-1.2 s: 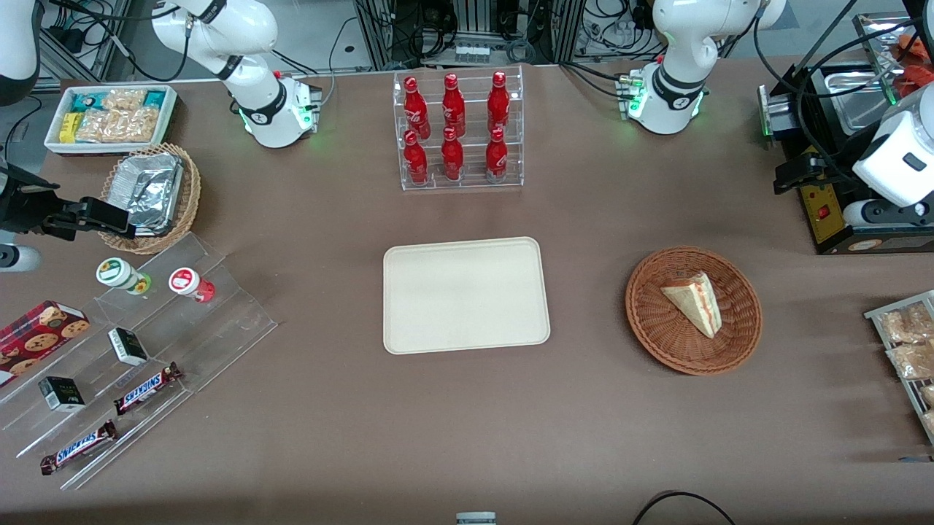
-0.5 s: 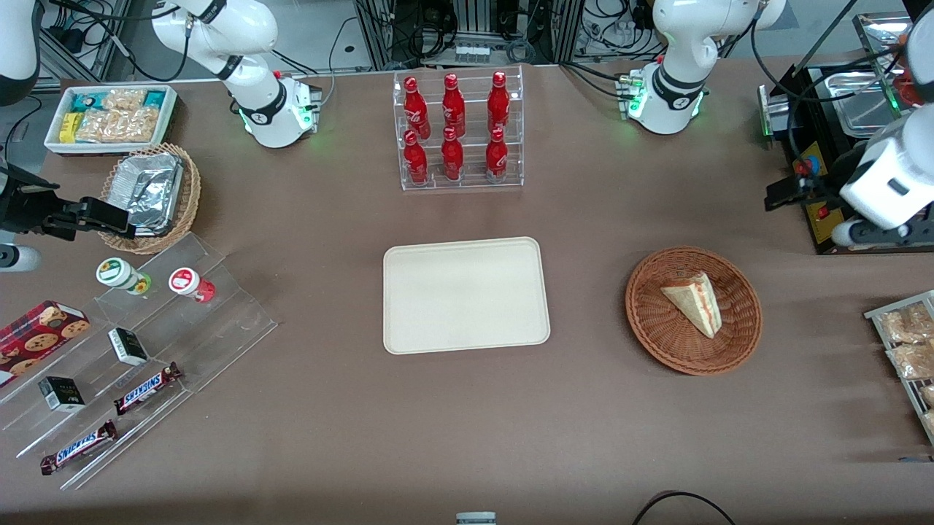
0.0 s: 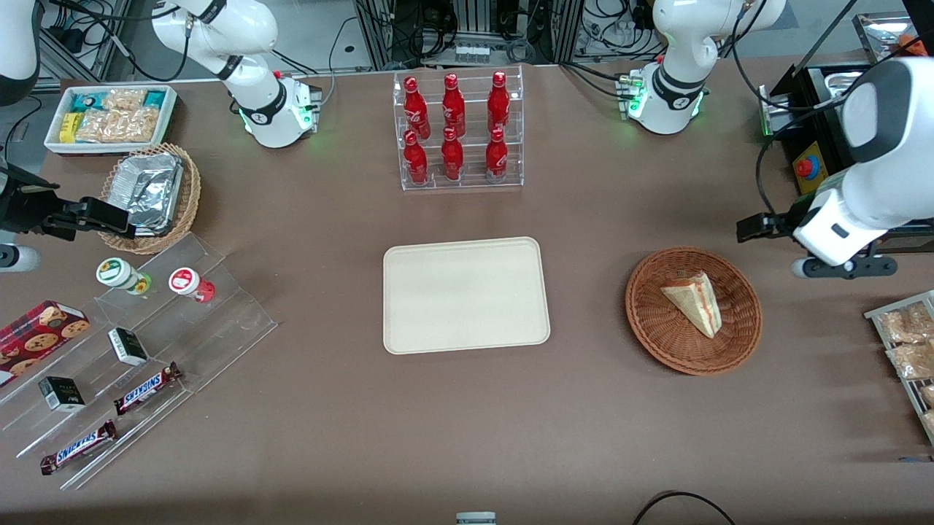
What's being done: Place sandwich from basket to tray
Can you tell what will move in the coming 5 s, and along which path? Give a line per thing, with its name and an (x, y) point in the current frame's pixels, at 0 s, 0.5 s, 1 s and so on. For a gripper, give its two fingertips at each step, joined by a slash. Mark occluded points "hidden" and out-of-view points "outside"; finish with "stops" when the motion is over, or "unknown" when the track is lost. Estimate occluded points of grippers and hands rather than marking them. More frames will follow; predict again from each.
triangular sandwich: (695, 302) (695, 302) (695, 302) (695, 302) (695, 302) (695, 302) (696, 300) (697, 298) (675, 297) (617, 298) (539, 296)
gripper: (741, 237)/(791, 236) (721, 260)/(766, 257) (706, 279)/(746, 271) (692, 292)/(727, 272) (687, 297)/(720, 277) (684, 303)/(714, 282) (684, 302)/(705, 287) (693, 289)/(702, 283) (686, 286)/(692, 284) (613, 282)/(620, 281) (530, 278)/(537, 277)

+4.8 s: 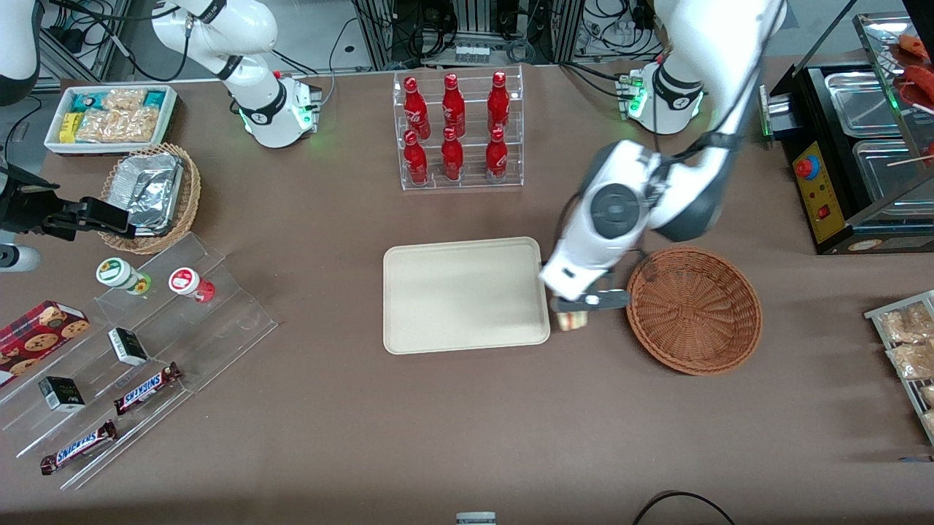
triangular sandwich: (571, 298) (508, 295) (475, 294) (466, 293) stops
gripper: (566, 279)/(573, 278) (502, 278)/(509, 277) (467, 277)/(473, 277) (463, 277)/(469, 276) (463, 278)/(469, 277) (457, 279)/(475, 277) (441, 279)/(480, 273) (457, 270)/(500, 270) (526, 280)/(573, 291) (620, 281)/(670, 294) (672, 256)/(724, 269)

